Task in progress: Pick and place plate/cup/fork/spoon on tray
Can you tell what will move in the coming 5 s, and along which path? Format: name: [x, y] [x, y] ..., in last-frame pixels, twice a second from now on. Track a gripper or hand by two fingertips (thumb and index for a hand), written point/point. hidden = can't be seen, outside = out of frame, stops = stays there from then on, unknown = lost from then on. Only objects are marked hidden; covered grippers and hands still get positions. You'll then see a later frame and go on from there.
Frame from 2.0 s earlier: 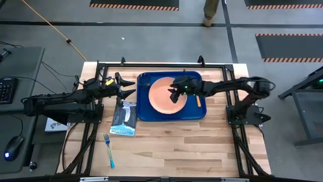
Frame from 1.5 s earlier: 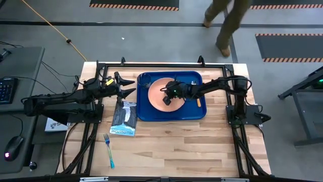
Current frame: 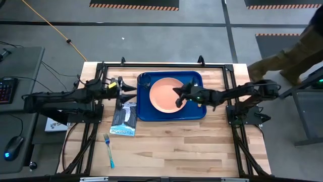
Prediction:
teal-handled fork: [109, 151] [109, 151] [109, 151] [109, 151] [115, 152] [124, 136] [135, 110] [148, 96] [154, 89] [155, 88] [156, 88]
robot's left gripper: [137, 89]/[137, 95] [123, 120]/[122, 126] [112, 139]/[108, 144] [110, 142]/[104, 146] [110, 144]/[110, 144] [123, 146]/[123, 146] [148, 103]/[148, 103] [155, 85]/[155, 85] [156, 84]/[156, 84] [156, 86]/[157, 86] [157, 87]/[158, 88]
robot's right gripper: [173, 89]/[173, 89] [177, 89]/[177, 89] [177, 90]/[177, 90] [178, 89]/[178, 89] [178, 90]/[178, 90] [177, 91]/[177, 91] [171, 97]/[171, 97] [166, 96]/[167, 93] [156, 90]/[160, 85] [157, 87]/[159, 85] [159, 85]/[159, 85]

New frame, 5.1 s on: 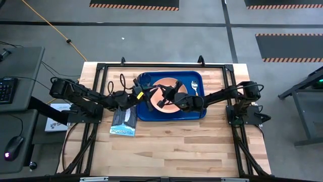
teal-handled fork: [156, 87] [167, 84] [170, 92] [164, 94] [162, 97] [162, 96] [158, 90] [156, 86] [158, 85] [160, 85] [161, 84]
robot's left gripper: [157, 87]/[158, 89] [150, 88]/[153, 94] [151, 93]/[153, 100] [159, 94]/[161, 101] [158, 93]/[160, 100] [160, 96]/[160, 99] [157, 95]/[157, 95] [146, 89]/[147, 89] [149, 90]/[149, 90] stops
robot's right gripper: [159, 85]/[159, 85] [175, 79]/[175, 79] [191, 92]/[191, 92] [186, 92]/[186, 92] [184, 94]/[184, 94] [183, 94]/[183, 94] [184, 92]/[185, 90] [180, 95]/[183, 90] [171, 86]/[172, 80] [170, 82]/[171, 76] [172, 78]/[172, 78]

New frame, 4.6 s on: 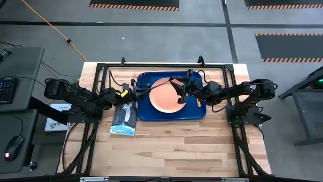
teal-handled fork: [160, 84] [161, 84] [169, 84] [199, 88] [192, 96] [191, 97] [191, 98] [192, 97] stops
human hand on the right: outside outside outside outside outside outside outside outside [246, 15]/[239, 22] [275, 54]/[266, 61] [307, 138]/[296, 144]
robot's left gripper: [151, 90]/[151, 90] [151, 90]/[151, 90] [150, 87]/[152, 91] [144, 91]/[144, 98] [141, 93]/[141, 100] stops
robot's right gripper: [170, 82]/[172, 76] [172, 78]/[172, 78] [175, 75]/[175, 75] [199, 81]/[199, 81] [190, 87]/[190, 87] [188, 88]/[188, 88] [189, 84]/[189, 84] [190, 83]/[190, 83] [188, 84]/[189, 84] [188, 83]/[191, 82] [189, 79]/[192, 77]

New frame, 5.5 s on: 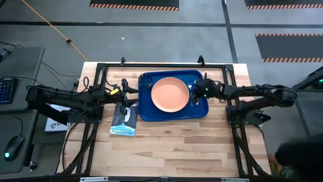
robot's left gripper: [141, 92]/[141, 99] [136, 90]/[137, 97] [131, 89]/[132, 96] [131, 89]/[131, 97] [131, 89]/[131, 96] [131, 89]/[131, 96] [131, 89]/[131, 96] [125, 89]/[125, 96] [126, 100]/[126, 101] [124, 99]/[124, 99] [126, 103]/[126, 103]
robot's right gripper: [190, 91]/[190, 91] [180, 88]/[180, 88] [179, 85]/[179, 85] stops

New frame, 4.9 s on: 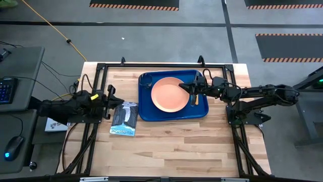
robot's left gripper: [125, 101]/[125, 101] [128, 107]/[128, 107] stops
robot's right gripper: [179, 85]/[179, 85] [179, 85]/[179, 85] [188, 86]/[188, 86] [204, 91]/[204, 91] [203, 97]/[203, 97] [201, 103]/[201, 103] [201, 108]/[201, 108] [200, 107]/[200, 107] [200, 107]/[200, 107] [203, 104]/[203, 104] [203, 105]/[203, 105]

